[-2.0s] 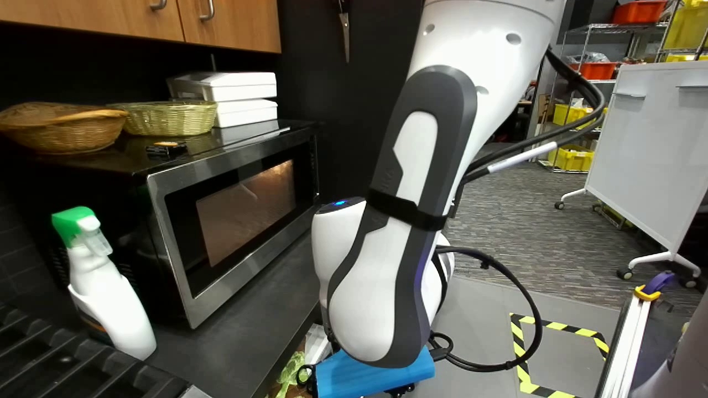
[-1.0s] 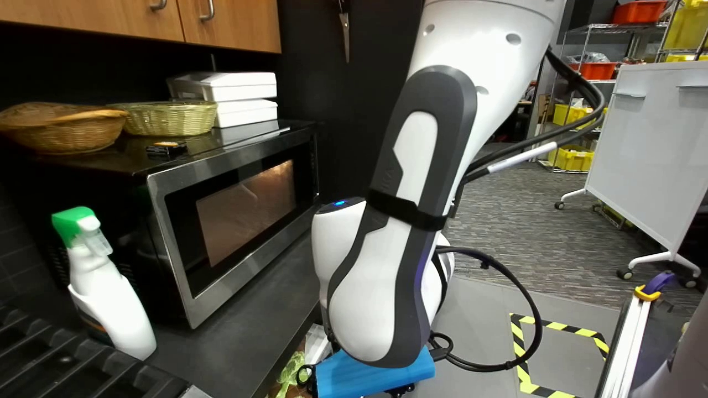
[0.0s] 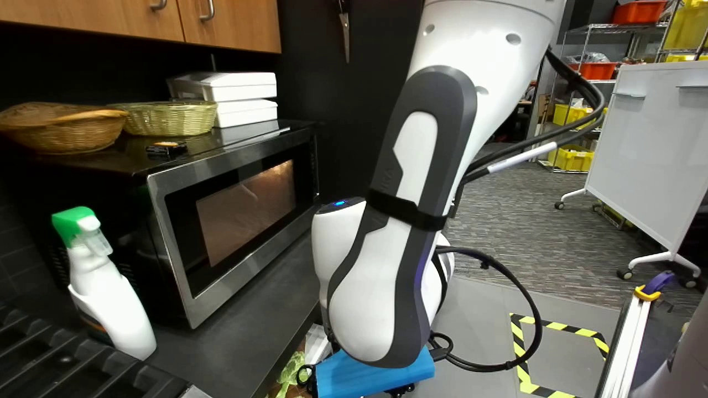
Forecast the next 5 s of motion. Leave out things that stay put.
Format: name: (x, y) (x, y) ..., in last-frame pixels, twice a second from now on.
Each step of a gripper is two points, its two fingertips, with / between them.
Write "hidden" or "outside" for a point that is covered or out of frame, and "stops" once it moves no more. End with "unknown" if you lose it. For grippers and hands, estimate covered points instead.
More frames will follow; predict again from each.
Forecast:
wooden drawer with metal handle: (345, 369) (345, 369) (345, 369) (345, 369) (334, 368) (322, 367) (311, 365) stops
gripper: outside outside outside outside outside outside outside outside (389, 395)/(342, 391) (381, 389)/(336, 383) (374, 395)/(330, 390)

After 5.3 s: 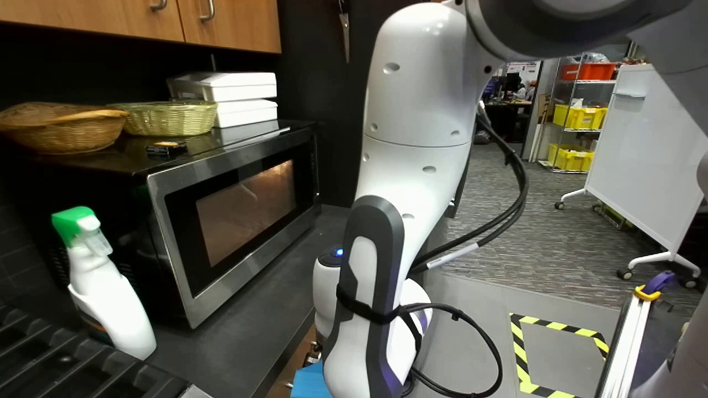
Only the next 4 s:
gripper: outside/(323, 397) outside/(308, 397) outside/(320, 394) outside (433, 386)/(385, 396) (453, 372)/outside (448, 374)/outside (435, 345)/(397, 386) (433, 333)/(393, 370)

